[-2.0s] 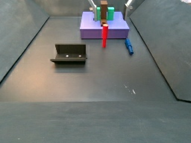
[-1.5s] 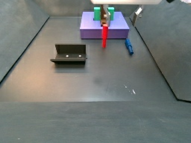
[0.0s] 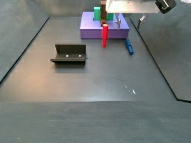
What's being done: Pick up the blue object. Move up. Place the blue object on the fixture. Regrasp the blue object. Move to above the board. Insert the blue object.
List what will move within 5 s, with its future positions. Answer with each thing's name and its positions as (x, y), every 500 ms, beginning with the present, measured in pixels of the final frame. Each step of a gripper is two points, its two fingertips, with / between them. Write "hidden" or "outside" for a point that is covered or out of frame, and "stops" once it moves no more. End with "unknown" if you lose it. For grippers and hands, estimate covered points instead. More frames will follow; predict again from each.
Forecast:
gripper: (118, 28)/(137, 29) (116, 29)/(134, 29) (115, 30)/(133, 31) (114, 34)/(132, 35) (114, 36)/(132, 37) (114, 36)/(132, 37) (116, 37)/(133, 38) (117, 39)/(135, 40) (119, 40)/(136, 41) (119, 41)/(137, 41) (120, 42)/(138, 42)

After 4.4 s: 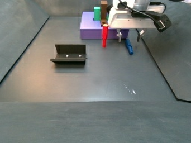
blue peg: (129, 47) (129, 47) (129, 47) (131, 47) (133, 47) (133, 47) (134, 47) (134, 45) (137, 36) (138, 31) (135, 25)
gripper: (119, 41)/(136, 41) (120, 42)/(137, 42) (121, 43)/(138, 42) (121, 43)/(138, 43) (126, 43)/(133, 43) (128, 42)/(135, 42) (127, 43)/(134, 43) (125, 42)/(133, 41) (128, 33)/(137, 33) (129, 28)/(138, 28) (127, 17)/(136, 18)

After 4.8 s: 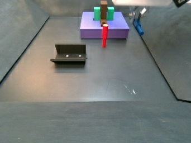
blue peg: (138, 27) (131, 22) (123, 19) (117, 18) (112, 18) (106, 19) (100, 20) (89, 19) (82, 28) (75, 41) (70, 44)
gripper: (129, 22)/(138, 22) (123, 16)/(132, 16) (115, 13)/(125, 12) (109, 11)/(119, 9) (104, 11)/(114, 9) (99, 11)/(109, 9) (93, 11)/(103, 10) (83, 8)/(94, 7) (75, 13)/(85, 14) (71, 28)/(81, 29) (67, 34)/(76, 36)

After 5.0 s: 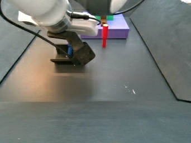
gripper: (67, 34)/(76, 36) (63, 37)/(73, 37) (63, 38)/(72, 38) (58, 37)/(78, 38) (54, 35)/(75, 35) (48, 31)/(70, 30) (42, 28)/(66, 26) (39, 29)/(64, 27) (36, 29)/(62, 28) (39, 26)/(65, 27) (49, 31)/(73, 32)

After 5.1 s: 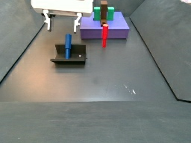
blue peg: (68, 46) (68, 46) (68, 46) (68, 46) (68, 46) (68, 46) (67, 46) (67, 45) (66, 45) (64, 41) (57, 21)
gripper: (50, 31)/(74, 33) (52, 35)/(75, 37) (53, 38)/(75, 40) (55, 39)/(76, 41) (56, 40)/(77, 43) (56, 41)/(77, 43) (60, 41)/(73, 43) (62, 41)/(71, 42) (62, 41)/(72, 42) (61, 41)/(70, 42) (52, 10)/(64, 12)

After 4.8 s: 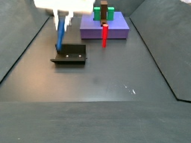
blue peg: (60, 35) (52, 0) hidden hidden hidden hidden hidden hidden hidden (103, 4) (103, 7)
gripper: (56, 27)/(66, 29) outside outside outside outside outside outside outside outside outside outside

